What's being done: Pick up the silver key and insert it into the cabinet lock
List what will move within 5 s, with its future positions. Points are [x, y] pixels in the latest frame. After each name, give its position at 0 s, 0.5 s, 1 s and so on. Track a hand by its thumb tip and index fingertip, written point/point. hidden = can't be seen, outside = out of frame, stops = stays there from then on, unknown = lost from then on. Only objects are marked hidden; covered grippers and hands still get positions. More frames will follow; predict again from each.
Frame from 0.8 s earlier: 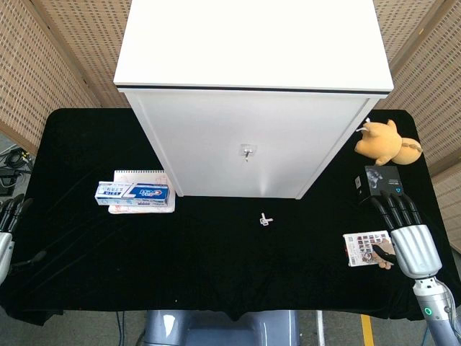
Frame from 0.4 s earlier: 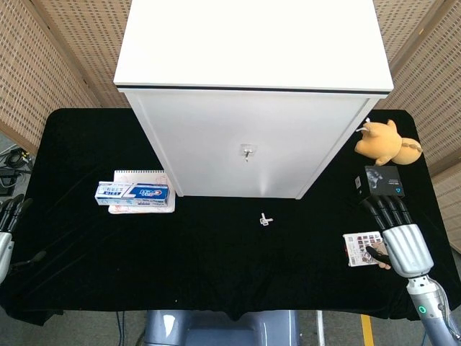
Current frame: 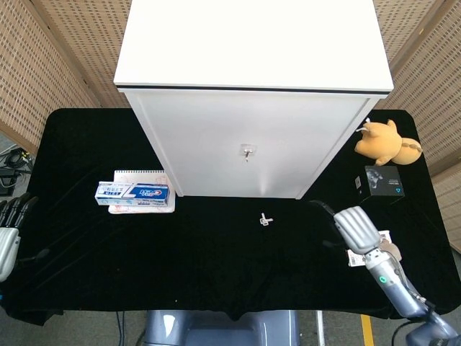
right robot hand: [323, 242]/[309, 203] [285, 233]/[278, 213] [273, 229]/[268, 215] [267, 228]/[264, 216] [265, 227]/[263, 215] [266, 226]/[264, 216] [267, 227]/[264, 218] [266, 227]/[264, 219] [264, 226]/[262, 219] stops

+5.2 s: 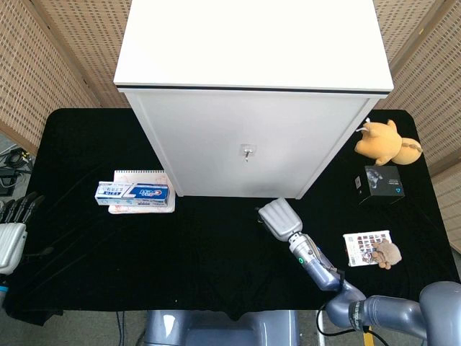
silver keys on a ring: [261, 220] hidden hidden hidden hidden [249, 161] [248, 159] [248, 158] [248, 155] [249, 156] [246, 159]
right robot hand: [262, 221]/[259, 215] [259, 226]/[255, 221] [260, 219]/[256, 213] [251, 203]/[247, 197] [244, 179]/[241, 174] [243, 174]/[240, 169] [240, 173]/[239, 169] [240, 172]/[239, 167] [242, 170]/[241, 165] [244, 171]/[243, 166] [243, 174]/[241, 164]

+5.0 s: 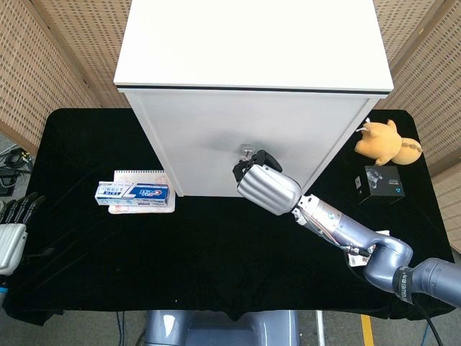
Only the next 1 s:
right robot hand: [243, 174]/[241, 164] [251, 180]/[247, 168] [348, 200]/[340, 181]

